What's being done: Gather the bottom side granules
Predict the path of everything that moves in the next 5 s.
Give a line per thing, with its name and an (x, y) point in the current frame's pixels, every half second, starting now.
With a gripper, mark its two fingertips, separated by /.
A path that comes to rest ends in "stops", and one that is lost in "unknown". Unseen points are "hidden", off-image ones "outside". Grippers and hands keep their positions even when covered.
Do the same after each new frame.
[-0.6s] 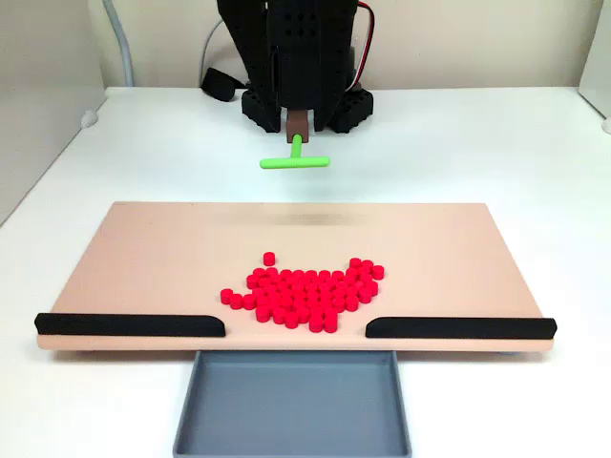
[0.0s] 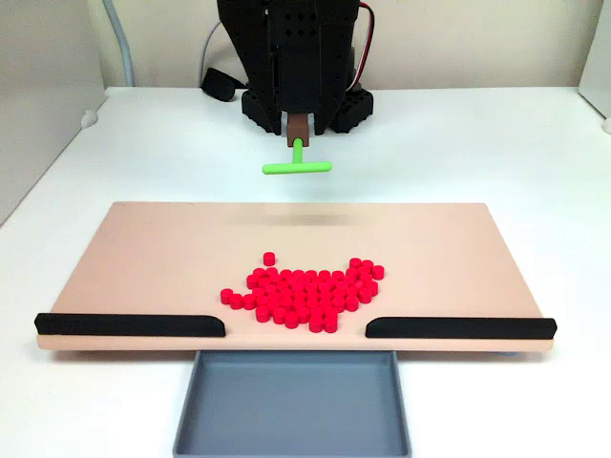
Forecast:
green T-shaped pusher with brown handle: (298, 147) (298, 147) (297, 147) (297, 147) (301, 148) (286, 154) (272, 160) (264, 167) (272, 183) (274, 198) (274, 208)
gripper: (288, 135)/(300, 135) (288, 135)/(300, 135) (288, 135)/(300, 135) (286, 135)/(298, 135) (293, 135)/(305, 135) (286, 137)/(299, 137) (264, 146)/(276, 146) (253, 153)/(266, 153) (266, 172)/(278, 172) (267, 188)/(279, 188) (268, 197)/(280, 198)

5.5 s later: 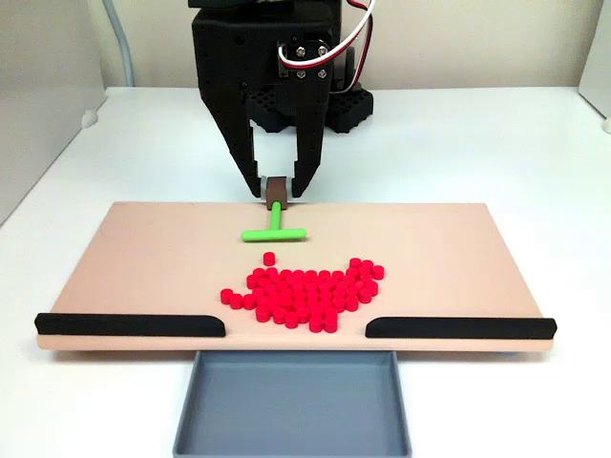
green T-shaped pusher with brown handle: (275, 212) (275, 216) (274, 219) (272, 226) (271, 234) (271, 240) (273, 239) (276, 204) (303, 168) (314, 180) (308, 181)
gripper: (268, 201)/(280, 201) (268, 207)/(279, 207) (263, 209)/(274, 209) (261, 221)/(273, 222) (258, 233)/(270, 233) (262, 241)/(275, 241) (265, 245)/(277, 245) (269, 200)/(282, 200) (304, 157)/(317, 157) (309, 166)/(321, 166) (302, 171)/(314, 172)

